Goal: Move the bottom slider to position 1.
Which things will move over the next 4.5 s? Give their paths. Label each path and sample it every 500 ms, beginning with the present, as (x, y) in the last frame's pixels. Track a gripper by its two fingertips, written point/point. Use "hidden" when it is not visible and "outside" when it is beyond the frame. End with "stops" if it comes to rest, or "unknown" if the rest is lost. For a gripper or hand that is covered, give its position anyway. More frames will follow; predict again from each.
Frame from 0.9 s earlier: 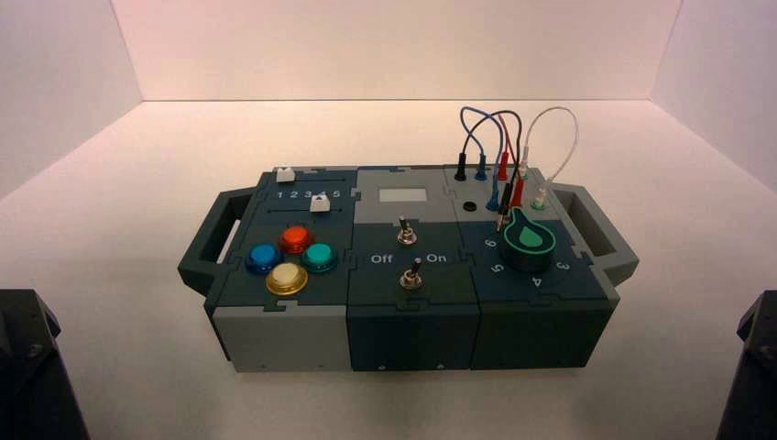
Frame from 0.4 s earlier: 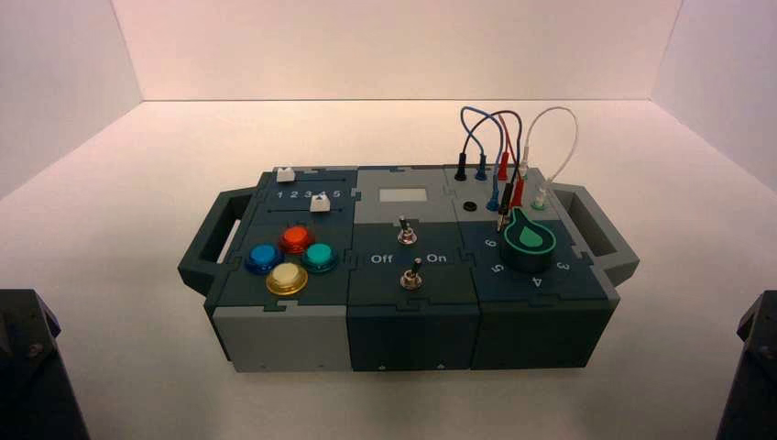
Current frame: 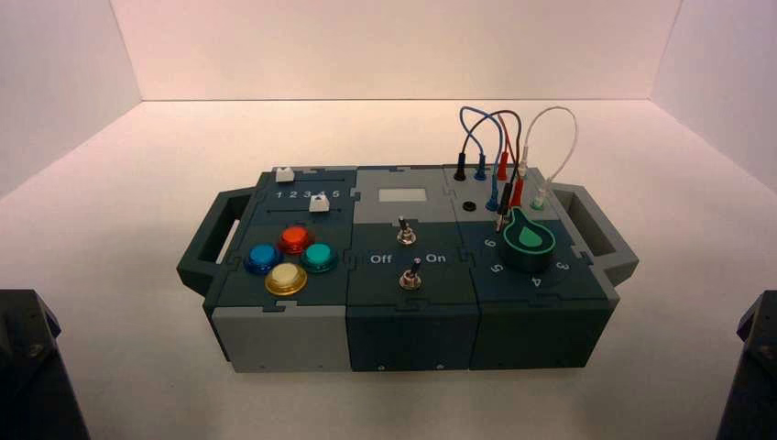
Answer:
white slider knob: (319, 203) (319, 203) (319, 203) (319, 203) (319, 203) (319, 203) (316, 203) (300, 203) (283, 204) (273, 204)
robot's left gripper: outside outside (126, 11)/(126, 11) (130, 12)/(131, 12) (124, 22)/(124, 22) (144, 34)/(144, 34) (152, 45)/(152, 45) stops
robot's right gripper: outside (589, 21)/(590, 20) (497, 56)/(498, 56) (416, 105)/(417, 105) (382, 148)/(383, 148) (353, 190)/(354, 190) (333, 207)/(334, 207) (321, 205)/(321, 205) (291, 214)/(292, 214) (278, 215)/(280, 215)

